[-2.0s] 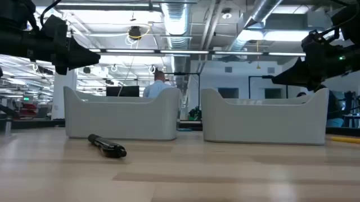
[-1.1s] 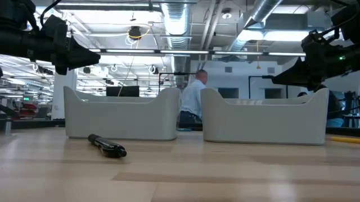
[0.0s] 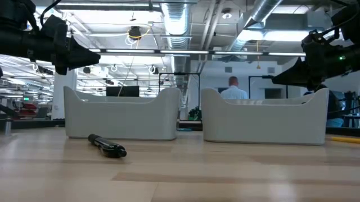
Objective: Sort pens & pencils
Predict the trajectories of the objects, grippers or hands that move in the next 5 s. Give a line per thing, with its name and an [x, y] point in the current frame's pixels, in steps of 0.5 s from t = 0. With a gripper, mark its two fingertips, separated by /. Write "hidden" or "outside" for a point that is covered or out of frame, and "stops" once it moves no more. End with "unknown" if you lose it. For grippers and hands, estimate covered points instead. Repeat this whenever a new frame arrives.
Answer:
robot's right gripper: [272, 82]/[272, 83] [272, 82]/[272, 83] [272, 82]/[272, 83] [272, 82]/[272, 83] [268, 66]/[269, 68] [267, 60]/[268, 63] [251, 18]/[253, 20] [223, 0]/[225, 2] [209, 18]/[214, 20] [216, 54]/[224, 54] [220, 85]/[223, 82]

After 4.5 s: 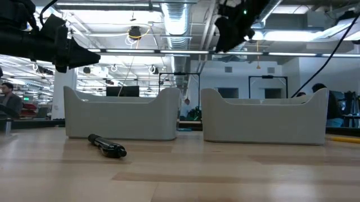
robot's right gripper: [216, 54]/[224, 54] [220, 85]/[223, 82] [221, 110]/[221, 105] [224, 125]/[223, 122] [223, 123]/[224, 123] [224, 135]/[226, 134] [224, 136]/[226, 135] stops

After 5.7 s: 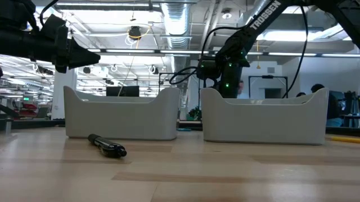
dark pen: [214, 129] [214, 129] [214, 129] [214, 129] [214, 128] hidden [234, 79] [244, 74] hidden hidden hidden
robot's right gripper: [221, 136]/[223, 135] [220, 136]/[222, 135] [220, 136]/[222, 135] [219, 135]/[219, 135] [218, 133]/[219, 133] [230, 108]/[231, 109] [246, 68]/[247, 70] [269, 91]/[270, 93] [275, 126]/[276, 126] stops

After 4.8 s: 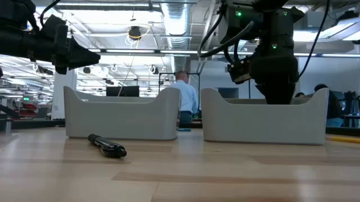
robot's right gripper: [276, 127]/[277, 127] [275, 103]/[277, 107] [312, 58]/[321, 65] outside outside outside outside outside outside outside outside

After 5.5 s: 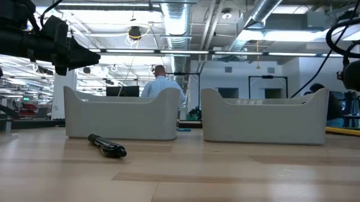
yellow pencil: [349, 132] [341, 91] [287, 41] [239, 24] [195, 15] [158, 8] [148, 7] [139, 7] [139, 7] [140, 8] [141, 10]
robot's left gripper: [99, 62]/[100, 59] [99, 62]/[100, 59] [101, 55]/[101, 49] outside [91, 4]/outside [104, 17]/[103, 8] [119, 10]/[118, 0] [132, 4]/outside [141, 10]/[141, 0] [142, 6]/outside [142, 3]/[142, 2]
robot's right gripper: outside outside [295, 40]/[298, 43] [217, 12]/[219, 15] [182, 22]/[183, 26] [153, 11]/[154, 15] [137, 4]/[138, 9] [139, 9]/[140, 13] [139, 9]/[140, 14] [139, 9]/[140, 14] [140, 13]/[141, 18]

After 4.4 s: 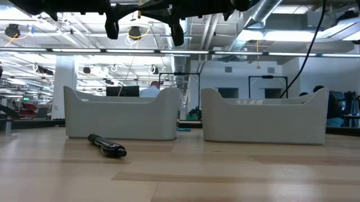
robot's left gripper: [142, 6]/outside [142, 3]/[142, 2] [142, 3]/[142, 2] [142, 3]/[142, 0] [142, 3]/[142, 0] [142, 1]/outside [142, 3]/outside [142, 8]/[142, 2] [142, 4]/outside [149, 8]/[149, 4] [149, 8]/[149, 4]

